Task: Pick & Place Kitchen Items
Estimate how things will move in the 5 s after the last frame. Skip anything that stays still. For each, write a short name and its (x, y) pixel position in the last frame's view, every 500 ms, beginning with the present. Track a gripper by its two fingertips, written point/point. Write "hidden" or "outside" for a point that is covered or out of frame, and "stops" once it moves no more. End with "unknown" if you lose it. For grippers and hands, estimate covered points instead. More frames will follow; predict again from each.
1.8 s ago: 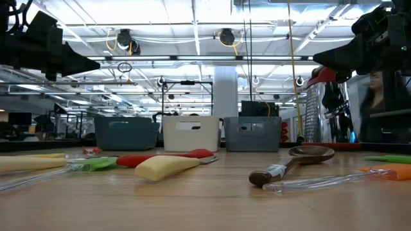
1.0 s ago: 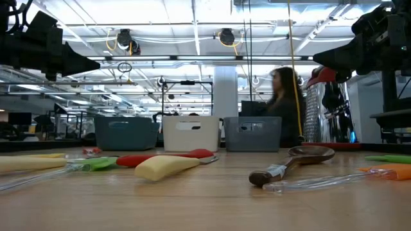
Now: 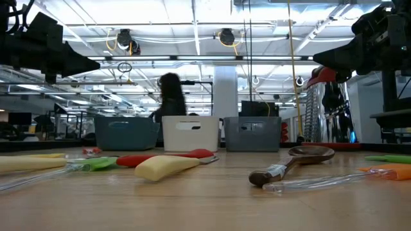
robot's left gripper: (100, 65)/(100, 64) (101, 63)/(101, 62) (101, 71)/(103, 62) (115, 39)/(117, 29) (131, 38)/(134, 28) (135, 57)/(140, 45) (106, 93)/(115, 83) (57, 123)/(70, 115) (30, 132)/(47, 127) (35, 132)/(49, 128) (26, 133)/(47, 127)
robot's right gripper: (317, 64)/(317, 64) (317, 62)/(316, 62) (312, 45)/(311, 45) (301, 33)/(300, 38) (294, 36)/(293, 41) (293, 40)/(292, 46) (292, 50)/(290, 55) (276, 48)/(273, 55) (255, 57)/(251, 63) stops

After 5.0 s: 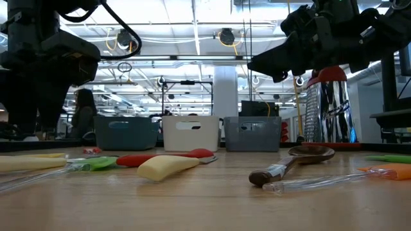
yellow spatula with clear handle: (27, 158) (27, 158) (27, 158) (27, 158) (27, 158) (27, 157) (26, 154) (24, 150) (43, 131) (55, 108) (72, 96)
robot's left gripper: (26, 133)/(47, 127) outside/(25, 155) outside/(7, 165) outside/(2, 166) outside/(16, 165) outside/(29, 163) (11, 163)/(20, 163) (27, 162)/(29, 162) (58, 143)/(59, 143) (86, 103)/(87, 103) (105, 101)/(106, 100)

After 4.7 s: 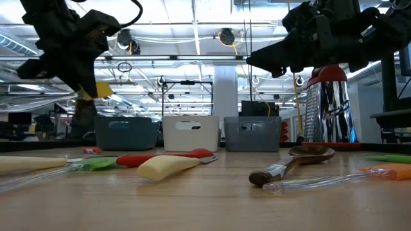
yellow spatula with clear handle: (58, 98) (81, 95) (104, 92) (117, 84) (124, 107) (124, 122) hidden hidden hidden hidden hidden
robot's left gripper: (94, 97)/(95, 97) (110, 102)/(111, 102) (126, 95)/(126, 95) (133, 83)/(134, 82) (135, 109)/(136, 109) (133, 126)/(134, 126) (132, 137)/(134, 137) (136, 137)/(138, 137) (129, 138)/(131, 138) (128, 138)/(131, 138) (129, 122)/(136, 122)

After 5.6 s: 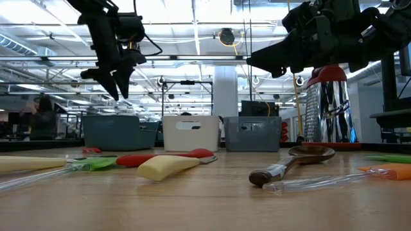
robot's left gripper: (119, 101)/(127, 99) (104, 101)/(112, 98) (90, 98)/(99, 96) (85, 93)/(94, 92) (81, 91)/(90, 90) (63, 104)/(74, 104) (77, 101)/(88, 100) (79, 100)/(90, 99) (82, 97)/(93, 96) (70, 116)/(83, 114) (72, 127)/(85, 125)

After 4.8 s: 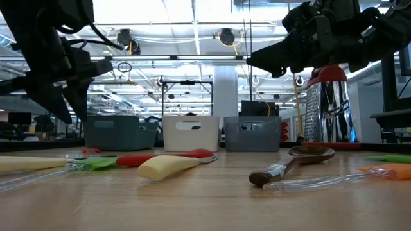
red brush with clear handle: (84, 153) (84, 153) (84, 153) (84, 153) (84, 153) (88, 151) (94, 150) (97, 145) (97, 134) (114, 110) (127, 94)
teal plastic bin: (119, 132) (119, 132) (119, 132) (119, 132) (119, 132) (122, 132) (125, 133) stops
robot's left gripper: (70, 123)/(83, 121) (78, 135)/(92, 132) (80, 141)/(93, 139) (85, 141)/(99, 138) (75, 153)/(90, 152) (92, 152)/(105, 150) (108, 148)/(109, 147) (105, 151)/(106, 150) (109, 140)/(109, 140) (136, 107)/(137, 107) (142, 89)/(143, 89)

